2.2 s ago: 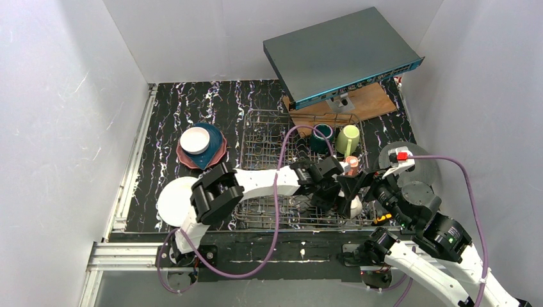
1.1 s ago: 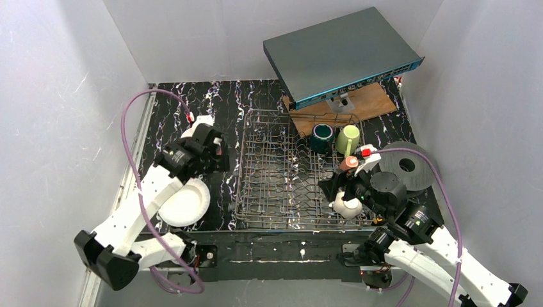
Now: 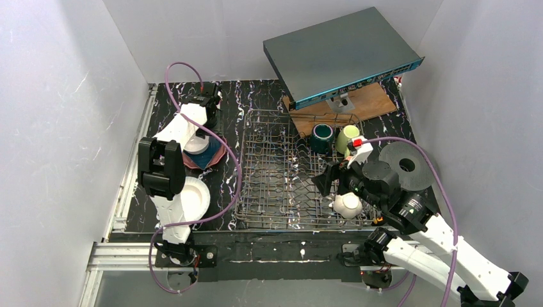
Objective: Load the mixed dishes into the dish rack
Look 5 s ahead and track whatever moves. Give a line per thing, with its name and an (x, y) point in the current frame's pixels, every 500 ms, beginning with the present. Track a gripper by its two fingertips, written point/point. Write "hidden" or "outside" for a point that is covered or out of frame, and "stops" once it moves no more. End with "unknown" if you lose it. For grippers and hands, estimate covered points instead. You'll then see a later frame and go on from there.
white bowl: (195, 140) (195, 140) (195, 140) (206, 134) (248, 123) (262, 124) (264, 125) (264, 125) (264, 125) (262, 129) hidden
robot's left gripper: (206, 136)/(215, 137) (208, 141)/(212, 141) (209, 141)/(209, 141) (228, 125)/(228, 125) (261, 126)/(261, 126) (269, 128)/(269, 128) (271, 128)/(271, 128) (272, 128)/(272, 128) (270, 129)/(272, 128) (240, 129)/(255, 126) (185, 122)/(212, 118)
robot's right gripper: (312, 178)/(334, 171) (305, 180)/(326, 174) (303, 179)/(323, 174) (292, 182)/(312, 176) (268, 158)/(291, 150) (258, 144)/(282, 136) (258, 136)/(279, 130) (258, 136)/(278, 130) (260, 136)/(277, 131) (256, 139)/(272, 132) (256, 145)/(269, 134)

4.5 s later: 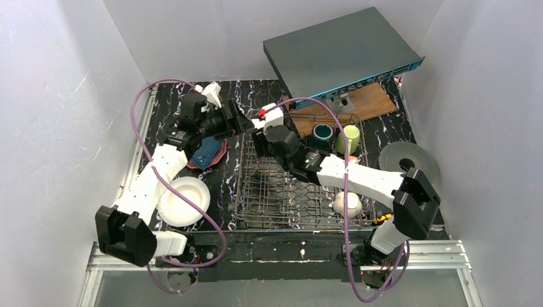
white bowl: (261, 129) hidden hidden hidden hidden hidden hidden (262, 148) stops
robot's left gripper: (235, 128)/(251, 125) (183, 123)/(210, 118) (176, 125)/(203, 119) (176, 125)/(203, 119) (178, 125)/(204, 119) (178, 124)/(204, 118) (178, 124)/(205, 118) (180, 126)/(206, 121) (195, 138)/(215, 135) (208, 144)/(222, 144) (211, 148)/(220, 149)
robot's right gripper: (256, 140)/(272, 133) (256, 144)/(269, 133) (264, 141)/(274, 128) (265, 143)/(273, 130) (263, 142)/(270, 129) (259, 149)/(268, 132) (258, 154)/(270, 134) (262, 157)/(279, 138) (281, 176)/(300, 160) (285, 178)/(304, 162) (286, 180)/(304, 163)

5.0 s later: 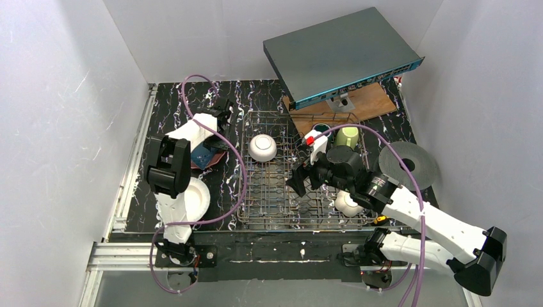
blue leaf-shaped plate: (199, 146) (195, 145) (192, 144) (187, 130) (191, 135) (222, 179) (265, 192) (286, 191) (298, 197) (299, 199) (301, 201)
robot's left gripper: (211, 148)/(219, 149) (214, 145)/(214, 145) (207, 142)/(207, 142) (202, 134)/(202, 135) (210, 132)/(210, 132) (246, 173)/(246, 173) (278, 197)/(278, 197) (295, 191)/(295, 192) (306, 189)/(306, 189) stops
robot's right gripper: (287, 181)/(305, 165) (287, 184)/(306, 169) (289, 184)/(307, 169) (285, 187)/(303, 172) (289, 182)/(307, 166) (297, 180)/(316, 163) (306, 176)/(327, 160) stops

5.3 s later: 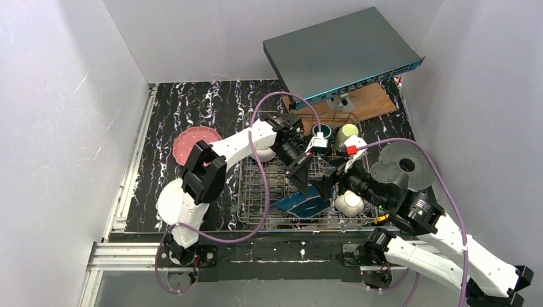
robot's left gripper: (308, 194)/(308, 194) (305, 198)/(305, 200) (300, 198)/(302, 203) (302, 207)/(303, 214) (299, 206)/(302, 216) (290, 186)/(297, 198) (217, 167)/(242, 171) (192, 199)/(217, 191) (197, 193)/(218, 188) (197, 197)/(213, 193) (200, 197)/(203, 196)
robot's right gripper: (309, 179)/(329, 162) (309, 179)/(329, 162) (307, 180)/(326, 163) (307, 183)/(326, 165) (307, 181)/(326, 163) (306, 180)/(326, 163) (304, 181)/(324, 164) (297, 181)/(316, 164) (301, 181)/(319, 165) (303, 184)/(322, 168) (301, 185)/(319, 169)

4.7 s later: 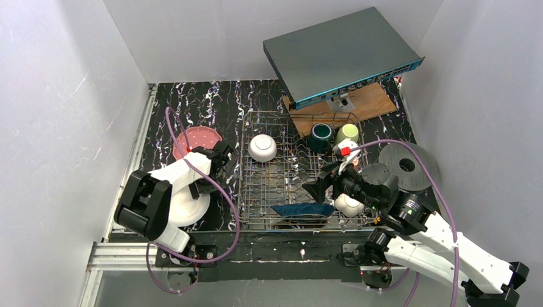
white plate: (183, 201) (181, 204) (178, 204) (185, 194) (190, 173) (205, 166) (217, 169) (220, 173) (218, 171) (218, 173) (256, 145)
robot's left gripper: (198, 197)/(213, 193) (199, 197)/(202, 196) (189, 191)/(190, 191) (187, 184)/(187, 183) (188, 165)/(188, 165) (199, 165)/(199, 165) (210, 170)/(210, 170) (217, 174)/(217, 174) (211, 175)/(211, 175) (210, 175)/(210, 175) (193, 182)/(193, 158)
robot's right gripper: (303, 184)/(322, 168) (301, 185)/(319, 170) (296, 186)/(314, 171) (292, 188)/(310, 174) (254, 187)/(273, 169) (223, 197)/(243, 172) (218, 183)/(237, 162) (221, 174)/(236, 158) (226, 180)/(243, 160) (231, 172)/(235, 167) (241, 160)/(246, 154)

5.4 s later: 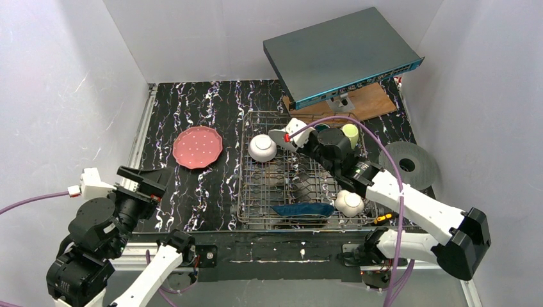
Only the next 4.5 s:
white plate: (293, 141) (304, 153) (303, 149) (303, 149) (304, 152) (305, 152) (305, 154) (304, 157) stops
robot's left gripper: (161, 186)/(173, 168) (174, 179)/(193, 164) (175, 178)/(196, 163) (177, 176)/(198, 162) (179, 172)/(202, 159) (181, 170)/(203, 157) (182, 172)/(203, 159) (184, 174)/(205, 161) stops
robot's right gripper: (304, 136)/(309, 130) (312, 144)/(315, 138) (309, 139)/(311, 132) (308, 141)/(310, 134) (309, 145)/(310, 139) (307, 141)/(312, 127) (303, 145)/(312, 121) (300, 147)/(309, 123) (299, 152)/(308, 128) (301, 159)/(311, 135)

